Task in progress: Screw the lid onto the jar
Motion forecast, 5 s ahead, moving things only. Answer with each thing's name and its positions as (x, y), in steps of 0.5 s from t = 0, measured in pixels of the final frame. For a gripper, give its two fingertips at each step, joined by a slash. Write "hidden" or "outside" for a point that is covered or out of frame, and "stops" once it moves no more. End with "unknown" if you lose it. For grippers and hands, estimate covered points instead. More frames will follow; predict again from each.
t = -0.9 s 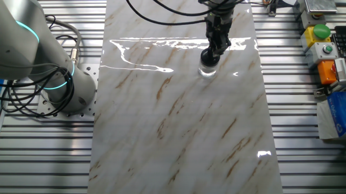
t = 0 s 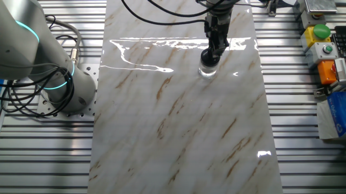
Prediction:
gripper: (213, 48)/(215, 54) (212, 45)/(217, 56) (209, 45)/(219, 55) (208, 46)/(219, 53) (207, 45)/(219, 53) (207, 45)/(219, 53) (207, 45)/(219, 53) (207, 48)/(214, 52) stops

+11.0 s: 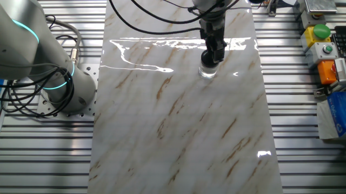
gripper: (209, 46)/(216, 58) (205, 48)/(219, 57) (204, 49)/(220, 55) (203, 51)/(221, 53) (206, 52)/(217, 53) (208, 53)/(215, 53) (208, 52)/(215, 54) (209, 51)/(215, 54) stops

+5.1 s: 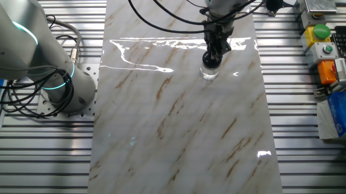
gripper: (210, 50)/(213, 55) (208, 47)/(216, 58) (207, 49)/(217, 55) (209, 51)/(215, 54) (208, 51)/(215, 54) (209, 51)/(214, 54) (209, 51)/(214, 54) (209, 51)/(214, 54) (205, 48)/(217, 56) (202, 42)/(223, 52) (204, 40)/(220, 48)

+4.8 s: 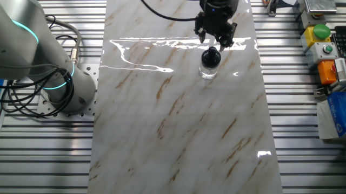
gripper: (204, 41)/(221, 49) (204, 40)/(222, 47) (200, 38)/(224, 44) (202, 38)/(222, 42) (203, 38)/(221, 42) (205, 41)/(223, 44) (205, 44)/(223, 47) (205, 47)/(223, 50) (204, 48)/(221, 53) (205, 50)/(220, 54) (209, 52)/(216, 55)

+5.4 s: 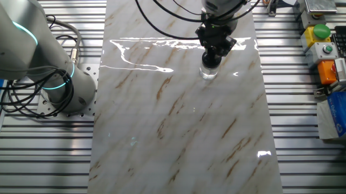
gripper: (210, 52)/(215, 56) (211, 52)/(214, 57) (211, 52)/(212, 58) (212, 52)/(212, 58) (210, 47)/(214, 63) (206, 46)/(218, 63) (201, 49)/(222, 59) (199, 53)/(223, 55) (203, 56)/(219, 53) (202, 57)/(218, 52) (204, 56)/(215, 54)

